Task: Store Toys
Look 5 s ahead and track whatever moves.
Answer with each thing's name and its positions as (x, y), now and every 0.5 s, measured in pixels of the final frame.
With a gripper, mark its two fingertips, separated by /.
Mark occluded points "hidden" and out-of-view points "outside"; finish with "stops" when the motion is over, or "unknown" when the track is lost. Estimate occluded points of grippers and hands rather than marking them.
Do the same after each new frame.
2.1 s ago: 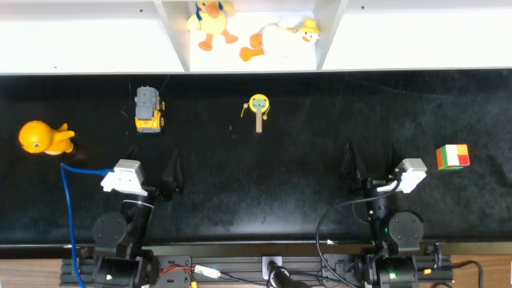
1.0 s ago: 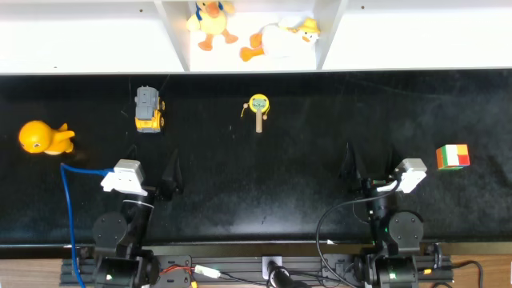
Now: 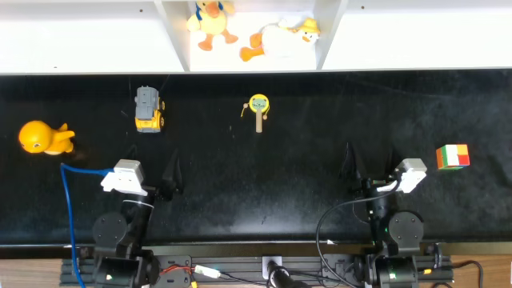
yellow rubber duck: (46, 138) (46, 138) (46, 138) (46, 138) (46, 138) (46, 138) (46, 138) (44, 133) (35, 107) (25, 80) (33, 62)
left gripper: (134, 145)/(177, 150) (94, 151)/(141, 152) (6, 160)/(54, 152) (0, 170)/(13, 148) (0, 154)/(28, 136) (12, 150)/(38, 135) (24, 147)/(48, 134) (31, 139)/(54, 129) (20, 113)/(42, 103) (10, 86)/(31, 78) (19, 70)/(40, 61)

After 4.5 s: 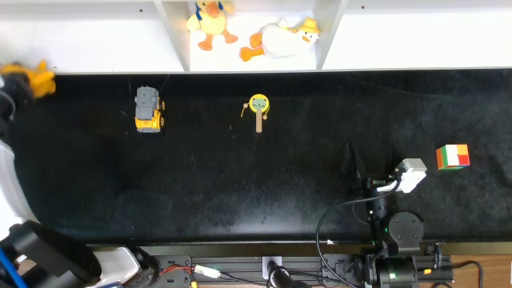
yellow rubber duck: (25, 80) (33, 62) (42, 45) (46, 41) (49, 38) (50, 35) stops
left gripper: (10, 86)/(31, 78) (19, 70)/(40, 61) (28, 53)/(48, 44) (32, 48)/(52, 39) (35, 46)/(55, 37) (30, 46)/(64, 33) (28, 46)/(64, 31) (26, 46)/(65, 30) (43, 60)/(85, 47) (73, 83)/(118, 76) (105, 104)/(147, 101)

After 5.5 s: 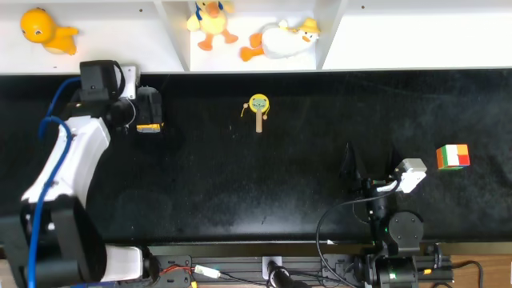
yellow and grey toy truck: (149, 110) (149, 110) (146, 110) (144, 96) (142, 77) (142, 63) (142, 49) stops
left gripper: (125, 107)/(162, 108) (130, 107)/(163, 108) (136, 107)/(156, 108) (133, 94)/(154, 95) (131, 76)/(153, 77) (131, 63)/(153, 62) (132, 49)/(154, 48) (125, 50)/(162, 50) (122, 54)/(161, 54) (110, 83)/(154, 84) (105, 106)/(152, 107)

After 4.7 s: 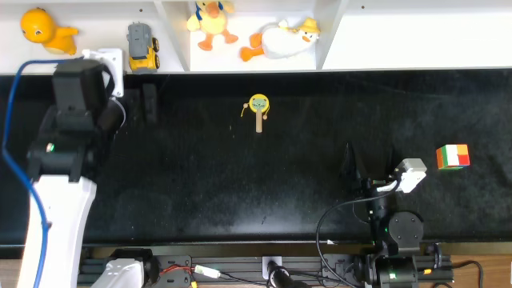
left gripper: (107, 99)/(154, 100) (103, 110)/(150, 111) (105, 110)/(153, 110) (108, 117)/(157, 117) (114, 141)/(161, 138) (114, 147)/(159, 144) stops
right gripper: (349, 142)/(392, 144) (349, 142)/(392, 144) (349, 142)/(392, 144) (349, 142)/(392, 144) (349, 142)/(392, 144) (349, 142)/(392, 144) (349, 142)/(392, 144) (349, 142)/(392, 144) (349, 142)/(392, 144) (344, 143)/(387, 143) (333, 128)/(376, 117)

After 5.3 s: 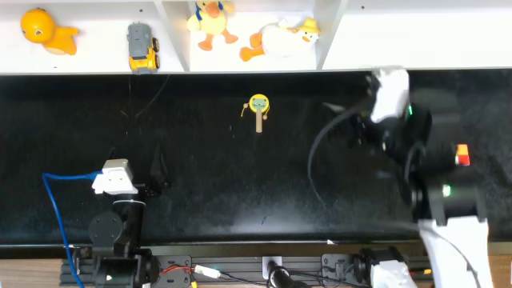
yellow rattle drum: (258, 109) (258, 109) (258, 109) (258, 109) hidden hidden hidden hidden (367, 78) (372, 47) (362, 34)
right gripper: (324, 104)/(367, 78) (254, 112)/(294, 95) (236, 125)/(272, 117) (237, 121)/(271, 119) (245, 121)/(267, 120) (252, 121)/(264, 121) (267, 121)/(274, 121) (310, 114)/(318, 114) (361, 89)/(368, 89) (368, 63)/(375, 63) (359, 51)/(366, 51)

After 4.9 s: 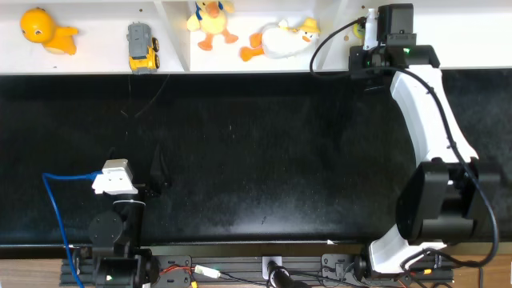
right gripper: (359, 52)/(366, 52) (358, 47)/(366, 47) (357, 48)/(370, 48) (376, 75)/(395, 65) (395, 101)/(421, 81) (443, 140)/(479, 126) (444, 159)/(479, 146) (446, 162)/(479, 151) (447, 161)/(476, 151) (445, 158)/(471, 150) (444, 155)/(466, 149)

